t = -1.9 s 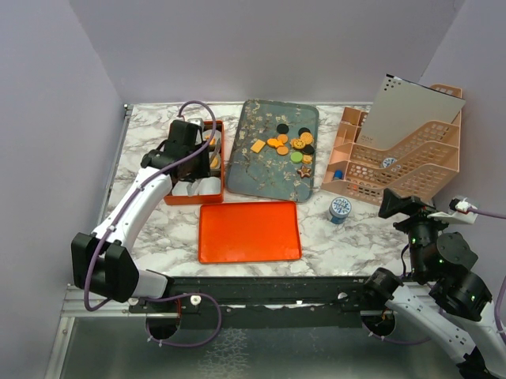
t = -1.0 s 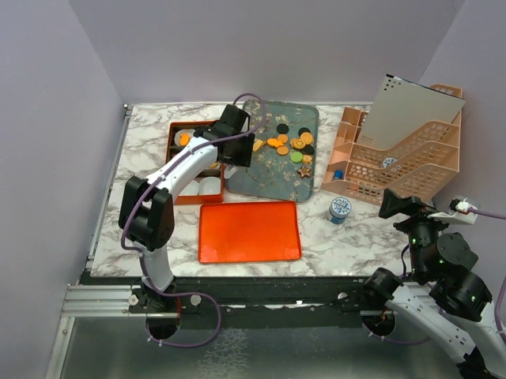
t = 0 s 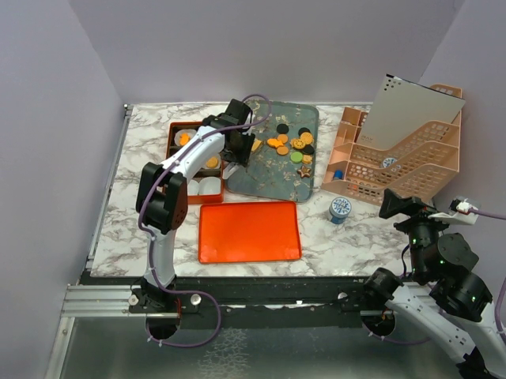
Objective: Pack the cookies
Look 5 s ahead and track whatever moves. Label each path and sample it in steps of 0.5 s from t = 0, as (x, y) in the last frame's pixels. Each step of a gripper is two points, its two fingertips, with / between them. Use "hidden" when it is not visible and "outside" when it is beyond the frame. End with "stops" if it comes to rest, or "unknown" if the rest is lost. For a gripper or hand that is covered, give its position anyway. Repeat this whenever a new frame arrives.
rectangular yellow cookie: (255, 145) (251, 150) (243, 152) (210, 145) (191, 147) hidden hidden hidden hidden hidden hidden
metal tongs: (241, 159) (237, 162) (228, 166) (202, 165) (185, 168) (183, 172) (183, 173) (183, 174) (183, 172) (200, 167) (230, 160)
robot's left gripper: (236, 163)/(245, 165) (233, 162)/(243, 164) (224, 172)/(234, 174) (195, 171)/(206, 169) (181, 175)/(191, 173) (176, 180)/(186, 177) (177, 180)/(187, 178) (178, 183)/(187, 181) (174, 180)/(188, 176) (189, 172)/(201, 171) (225, 167)/(238, 169)
robot's right gripper: (388, 188)/(417, 199) (390, 189)/(418, 200) (391, 189)/(420, 200) (393, 190)/(420, 201) (393, 190)/(420, 201) (393, 190)/(420, 201) (393, 190)/(420, 201) (393, 190)/(420, 201) (393, 190)/(420, 201) (391, 189)/(417, 200) (373, 186)/(400, 195)

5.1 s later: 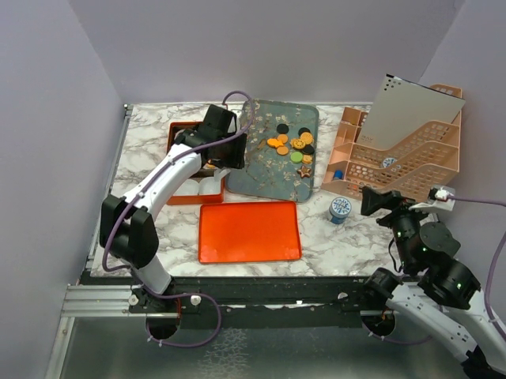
fish-shaped orange cookie: (274, 143) (274, 143) (274, 143) (274, 143) (277, 146) (265, 153) (239, 149) (218, 150) (207, 171) (206, 183) (208, 187)
round orange cookie: (282, 150) (282, 150) (282, 150) (282, 150) (286, 154) (285, 163) stops
metal tongs: (239, 158) (247, 153) (249, 150) (250, 150) (251, 152) (240, 164) (220, 170) (206, 177) (197, 195) (195, 205) (196, 207)
robot's left gripper: (230, 163)/(243, 165) (239, 156)/(250, 162) (237, 150)/(246, 156) (237, 150)/(245, 156) (242, 154)/(249, 159) (233, 167)/(242, 171) (217, 171)/(228, 173) (200, 183)/(211, 183) (190, 202)/(202, 201) (190, 211)/(202, 210) (192, 211)/(204, 210)
robot's right gripper: (366, 186)/(393, 193) (344, 186)/(370, 190) (337, 185)/(363, 187) (336, 185)/(363, 187) (336, 185)/(363, 187) (339, 186)/(365, 188) (340, 186)/(366, 188) (341, 185)/(367, 187) (338, 184)/(365, 186) (334, 182)/(361, 184) (333, 181)/(360, 183)

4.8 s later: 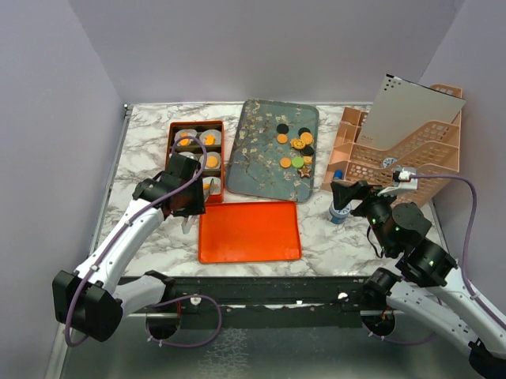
round orange cookie: (285, 163) (285, 163) (285, 163) (285, 163) (285, 163) (285, 163) hidden hidden hidden hidden (272, 153)
metal tongs: (196, 207) (196, 207) (197, 206) (197, 205) (209, 188) (237, 179) (258, 177) (270, 175) (272, 174) (268, 173) (250, 174)
robot's left gripper: (191, 211)/(203, 210) (192, 211)/(204, 210) (191, 211)/(204, 210) (192, 210)/(206, 209) (202, 188)/(214, 188) (232, 186)/(244, 188) (255, 181)/(267, 185) (261, 178)/(273, 183) (265, 179)/(275, 183) (262, 178)/(272, 182) (242, 179)/(253, 181)

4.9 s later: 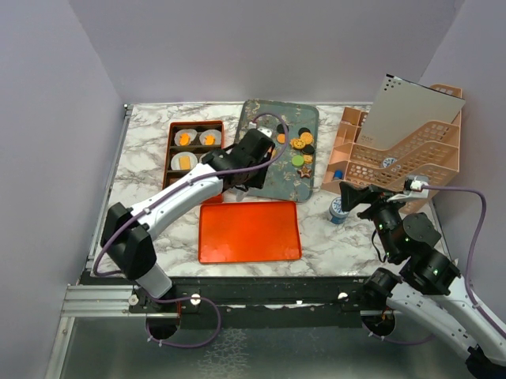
round orange cookie: (272, 153) hidden hidden hidden hidden hidden hidden hidden (186, 189) stops
metal tongs: (255, 173) (225, 180) (195, 186) (183, 193) (178, 198) (178, 199) (179, 198) (173, 191) (162, 181) (148, 187) (144, 204)
robot's left gripper: (248, 177)/(259, 180) (217, 185)/(228, 186) (189, 194)/(201, 193) (173, 202)/(185, 200) (168, 207)/(180, 206) (172, 204)/(183, 202) (174, 206)/(186, 204) (171, 205)/(188, 203) (161, 192)/(177, 190) (135, 183)/(149, 176) (133, 206)/(146, 197)
robot's right gripper: (342, 181)/(369, 184) (342, 181)/(369, 184) (338, 180)/(366, 182) (334, 179)/(362, 180) (333, 179)/(361, 179) (333, 179)/(360, 179) (332, 179)/(360, 179) (330, 179)/(357, 179) (326, 180)/(354, 179) (326, 182)/(354, 178) (330, 185)/(357, 179)

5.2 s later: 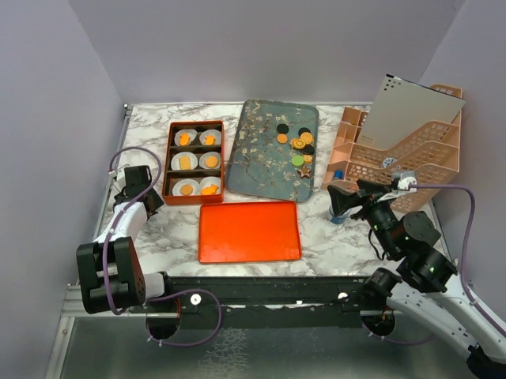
orange tin lid: (249, 232) (249, 232) (249, 232) (249, 232) (249, 232) (249, 232) (251, 231) (250, 222) (249, 214) (247, 209) (242, 202)
robot's left gripper: (138, 213)/(152, 204) (137, 222)/(156, 208) (135, 204)/(160, 188) (151, 191)/(181, 182) (148, 192)/(179, 184) (146, 193)/(177, 183) (146, 193)/(177, 183) (161, 198)/(190, 188) (191, 206)/(214, 197) (208, 210)/(219, 205) (210, 201)/(213, 198)
robot's right gripper: (329, 185)/(356, 179) (312, 191)/(339, 181) (280, 203)/(303, 189) (256, 237)/(272, 219) (246, 264)/(252, 248) (248, 263)/(250, 257) (249, 258)/(249, 258) (247, 247)/(247, 247) (245, 243)/(245, 242) (241, 238)/(241, 238) (232, 231)/(239, 218)

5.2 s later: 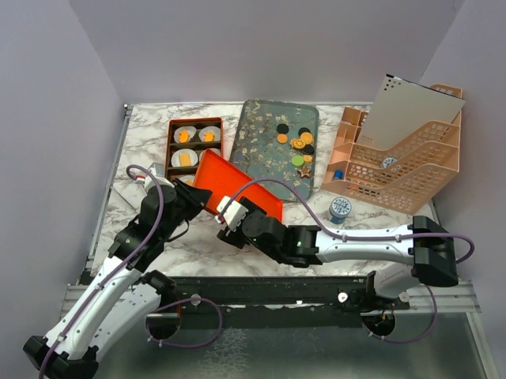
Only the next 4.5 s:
fish-shaped orange cookie: hidden hidden hidden (210, 186) (210, 186) (210, 186) (210, 186) (210, 186) hidden (217, 214)
round orange cookie: (187, 186) hidden hidden hidden hidden (187, 186) (187, 186) hidden hidden (193, 220)
orange tin lid: (238, 198) (237, 190) (240, 189) (250, 186) (257, 187) (275, 190) (280, 191) (278, 191) (277, 191) (268, 188)
orange cookie tin with paper cups: (195, 159) (195, 159) (195, 159) (195, 159) (195, 159) (195, 159) (195, 159) (195, 163) (195, 173) (195, 187)
robot's left gripper: (206, 194)/(209, 191) (205, 186)/(208, 183) (205, 182)/(211, 176) (190, 165)/(216, 157) (193, 154)/(222, 149) (169, 152)/(199, 144) (184, 180)/(211, 176) (190, 188)/(216, 185) (194, 202)/(219, 198) (197, 215)/(222, 209)
robot's right gripper: (227, 227)/(239, 207) (231, 215)/(246, 197) (239, 207)/(241, 204) (247, 199)/(250, 196) (253, 201)/(257, 198) (266, 187)/(271, 185) (273, 189)/(277, 187) (271, 189)/(276, 188) (272, 189)/(276, 188) (265, 188)/(269, 187)

